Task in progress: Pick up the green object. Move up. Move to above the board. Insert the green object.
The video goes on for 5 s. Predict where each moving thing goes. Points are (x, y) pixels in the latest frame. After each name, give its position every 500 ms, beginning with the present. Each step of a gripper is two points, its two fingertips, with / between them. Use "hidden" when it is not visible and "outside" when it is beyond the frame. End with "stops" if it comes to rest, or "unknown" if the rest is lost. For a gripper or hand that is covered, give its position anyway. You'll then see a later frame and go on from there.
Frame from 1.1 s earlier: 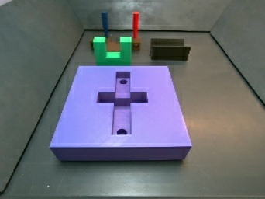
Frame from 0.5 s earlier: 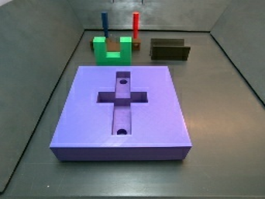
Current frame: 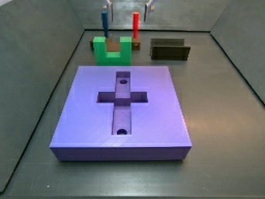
green U-shaped block: (113, 53) (113, 53) (113, 53) (113, 53) (113, 53) (113, 53) (115, 52) (116, 52) (116, 53) (116, 42) (113, 14)
gripper: (144, 21)/(112, 20) (144, 28)/(113, 27) (147, 39)/(116, 38) (144, 46)/(114, 45) (143, 51)/(114, 50) (142, 52)/(114, 51) (134, 52)/(121, 52) (137, 51)/(124, 51) (135, 52)/(122, 52) (135, 38)/(121, 38) outside

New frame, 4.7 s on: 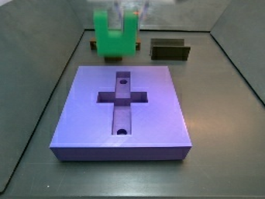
green U-shaped block: (116, 34) (111, 0) hidden hidden hidden (127, 53) (127, 68) (125, 75) (121, 77) (119, 78) (120, 84)
gripper: (137, 29)/(122, 29) outside outside outside outside (160, 47)/(137, 46) (157, 64)/(136, 63) (156, 70)/(136, 70) (147, 70)/(127, 71) (147, 72)/(128, 73) (147, 78)/(128, 79)

